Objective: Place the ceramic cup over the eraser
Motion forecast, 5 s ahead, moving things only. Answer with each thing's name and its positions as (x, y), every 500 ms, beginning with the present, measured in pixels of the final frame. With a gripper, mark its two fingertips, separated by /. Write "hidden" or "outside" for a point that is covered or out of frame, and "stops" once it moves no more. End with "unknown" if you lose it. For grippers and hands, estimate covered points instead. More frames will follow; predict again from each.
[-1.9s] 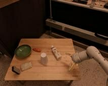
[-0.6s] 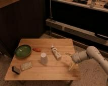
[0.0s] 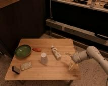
robot's right gripper: (67, 69)/(65, 55) (67, 69)/(65, 55) (67, 69)/(65, 55) (67, 69)/(65, 55) (67, 69)/(65, 55) (66, 68)/(64, 54) (66, 68)/(63, 54) (66, 67)/(63, 53) (65, 67)/(62, 53) stops

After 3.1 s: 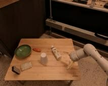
robot's right gripper: (65, 67)/(63, 53) (66, 67)/(63, 53) (65, 67)/(62, 52) (65, 66)/(62, 52) (65, 66)/(62, 52) (65, 66)/(62, 52) (65, 65)/(61, 51) (64, 64)/(60, 51) (64, 64)/(59, 50) (63, 63)/(58, 49) (62, 63)/(57, 49)

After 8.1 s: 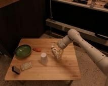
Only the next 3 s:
robot's right gripper: (57, 57)/(51, 44) (56, 57)/(51, 45) (54, 60)/(49, 48) (52, 62)/(49, 50) (50, 62)/(48, 50) (48, 64)/(45, 51) (46, 64)/(43, 51)

